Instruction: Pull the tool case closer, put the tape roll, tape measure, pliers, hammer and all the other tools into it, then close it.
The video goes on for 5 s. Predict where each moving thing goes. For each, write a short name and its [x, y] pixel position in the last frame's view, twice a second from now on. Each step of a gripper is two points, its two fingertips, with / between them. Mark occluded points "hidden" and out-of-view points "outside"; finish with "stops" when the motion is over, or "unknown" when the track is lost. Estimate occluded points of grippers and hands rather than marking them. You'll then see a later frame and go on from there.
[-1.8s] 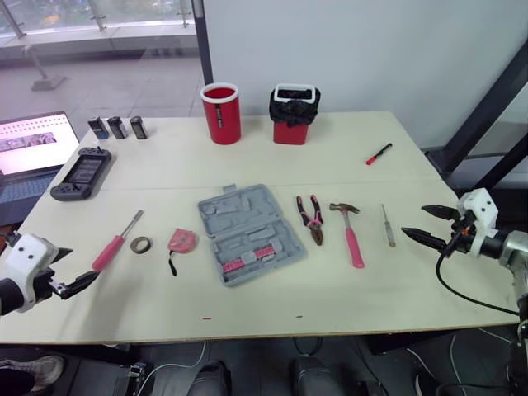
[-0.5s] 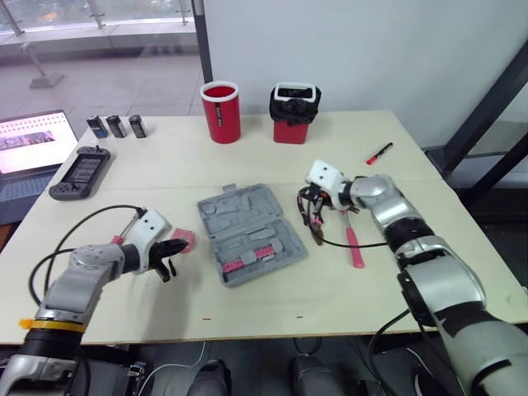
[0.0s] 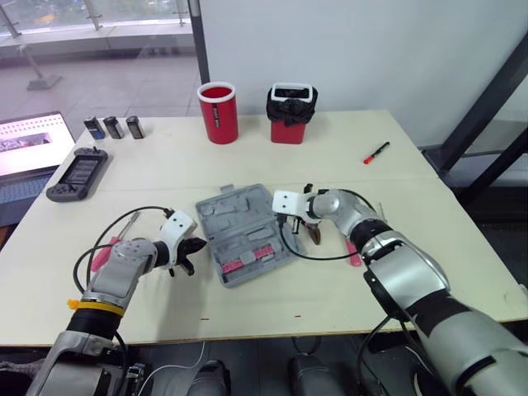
grey tool case: [250, 235] [250, 235] [248, 236] [245, 237] [245, 255] [247, 273] [251, 280] [251, 280] [258, 277] [262, 273] [260, 268]
left gripper: [202, 239]/[207, 243] [203, 245]/[207, 248] [201, 246]/[206, 249] [200, 247]/[204, 251] [195, 265]/[200, 269] [194, 283]/[198, 287] [191, 288]/[196, 292] [194, 275]/[199, 279] [210, 268]/[215, 271] [215, 265]/[220, 268] [211, 260]/[216, 263]
right gripper: [282, 215]/[283, 220] [276, 215]/[277, 219] [274, 216]/[275, 221] [272, 218]/[273, 222] [274, 234]/[273, 238] [281, 255]/[277, 258] [288, 266]/[285, 269] [293, 265]/[290, 268] [297, 263]/[294, 266] [298, 260]/[295, 264] [298, 258]/[295, 262]

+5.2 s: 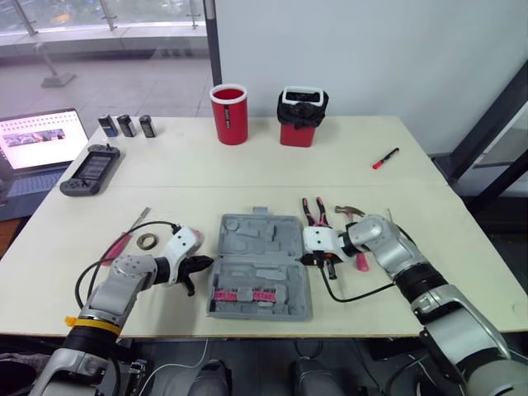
grey tool case: [260, 266] [256, 275] [253, 285] [252, 296] [253, 300] stops
left gripper: [210, 257]/[214, 261] [209, 267]/[214, 270] [208, 276]/[213, 279] [208, 284]/[213, 287] [207, 289]/[212, 292] [178, 274]/[183, 278] [65, 297]/[98, 303] [26, 302]/[68, 304] [80, 266]/[119, 268] [117, 243]/[141, 243] [144, 237]/[156, 237]
right gripper: [298, 257]/[295, 261] [296, 266]/[292, 269] [293, 274]/[289, 277] [294, 283]/[290, 287] [295, 287]/[290, 290] [318, 274]/[316, 279] [376, 246]/[365, 264] [389, 239]/[375, 259] [314, 227]/[313, 259] [295, 222]/[295, 258] [296, 221]/[296, 255]

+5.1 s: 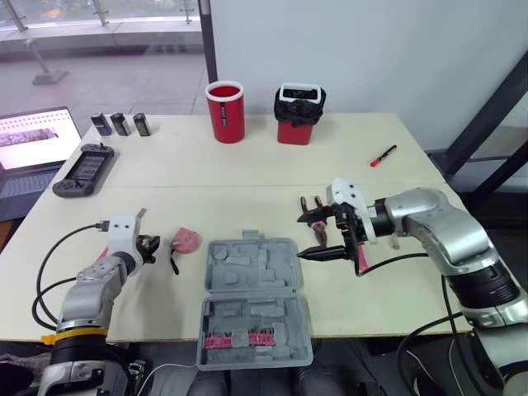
black tape roll: [145, 243] [170, 239] [195, 234] [212, 235] [218, 244] [221, 250] stops
left gripper: [148, 237]/[159, 237] [173, 234]/[182, 236] [198, 232]/[204, 235] [215, 234]/[220, 238] [220, 242]/[225, 249] [221, 245]/[227, 252] [218, 239]/[222, 244] [225, 232]/[230, 243] [226, 237]/[232, 249] [225, 244]/[230, 257] [203, 228]/[213, 241]
right gripper: [297, 220]/[296, 255] [297, 223]/[296, 257] [298, 226]/[295, 260] [298, 227]/[294, 260] [299, 225]/[291, 257] [298, 223]/[289, 255] [296, 222]/[287, 254] [295, 222]/[286, 253] [295, 221]/[286, 253] [295, 220]/[286, 252] [321, 223]/[312, 252]

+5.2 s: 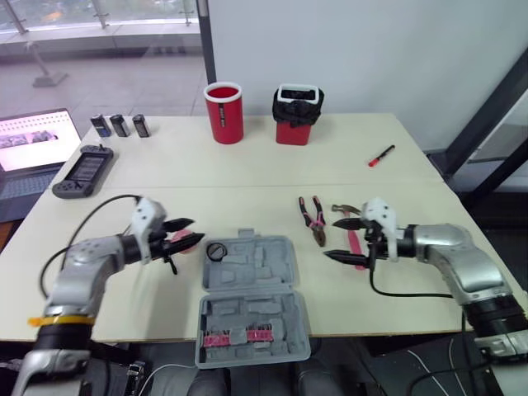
pink tape measure: [183, 241] [183, 241] [183, 241] [183, 241] [183, 239] [183, 239] [184, 240] [185, 239] [183, 240] [173, 268] [167, 298]
left gripper: [195, 221]/[205, 234] [37, 307]/[75, 314] [80, 282]/[116, 291] [135, 265]/[166, 267] [168, 255]/[182, 255] [174, 258]/[179, 259] [177, 259]/[182, 260] [180, 253]/[186, 254] [176, 254]/[182, 255] [168, 286]/[172, 286] [149, 323]/[164, 326]
right gripper: [332, 224]/[323, 252] [422, 239]/[400, 257] [357, 223]/[344, 250] [309, 227]/[303, 261] [298, 234]/[294, 271] [298, 236]/[293, 271] [294, 236]/[291, 272] [293, 236]/[290, 272] [291, 236]/[289, 273] [282, 244]/[283, 282] [273, 249]/[277, 288]

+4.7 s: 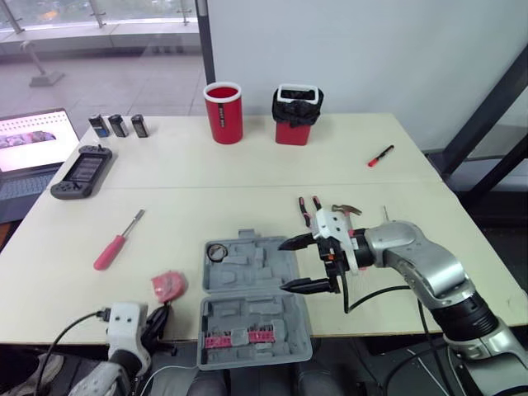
pink tape measure: [168, 286] [166, 306] [166, 310] [163, 308] [163, 306] [163, 306] [163, 306] [168, 294] [204, 252] [249, 246] [264, 249]
left gripper: [164, 306]/[169, 306] [139, 335]/[161, 340] [126, 307]/[148, 335] [152, 288]/[163, 323] [171, 286]/[177, 324] [171, 280]/[178, 318] [156, 290]/[165, 324] [165, 280]/[173, 311] [201, 236]/[207, 268] [247, 229]/[252, 263] [248, 232]/[253, 270]
right gripper: [277, 248]/[280, 287] [271, 249]/[275, 288] [268, 248]/[272, 288] [270, 246]/[269, 285] [275, 241]/[271, 280] [275, 239]/[271, 277] [275, 238]/[271, 277] [276, 238]/[271, 273] [278, 239]/[268, 256] [255, 242]/[254, 246] [264, 245]/[267, 249]

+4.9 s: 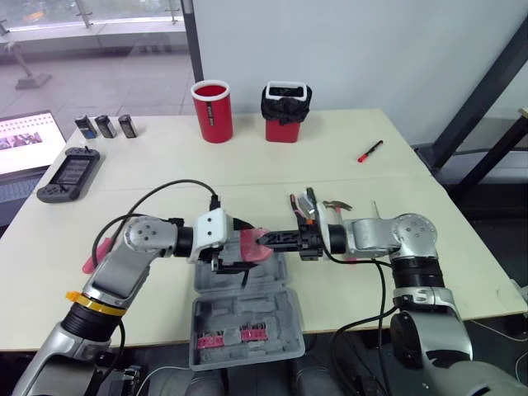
pink tape measure: [256, 245] [295, 266] [320, 281] [322, 282] [322, 282] [321, 282] [317, 264] [295, 251] [269, 248] stops
left gripper: [253, 227]/[257, 264] [229, 253]/[238, 295] [215, 268]/[227, 312] [226, 255]/[239, 297] [221, 252]/[235, 295] [213, 263]/[226, 305] [193, 271]/[208, 311] [181, 276]/[198, 314] [177, 282]/[198, 320] stops
right gripper: [257, 241]/[259, 245] [294, 262]/[298, 267] [320, 270]/[329, 277] [341, 241]/[333, 259] [323, 254]/[325, 284] [313, 263]/[318, 297] [310, 249]/[313, 280] [288, 239]/[291, 265] [258, 238]/[264, 260] [254, 236]/[262, 261] [258, 228]/[264, 261]

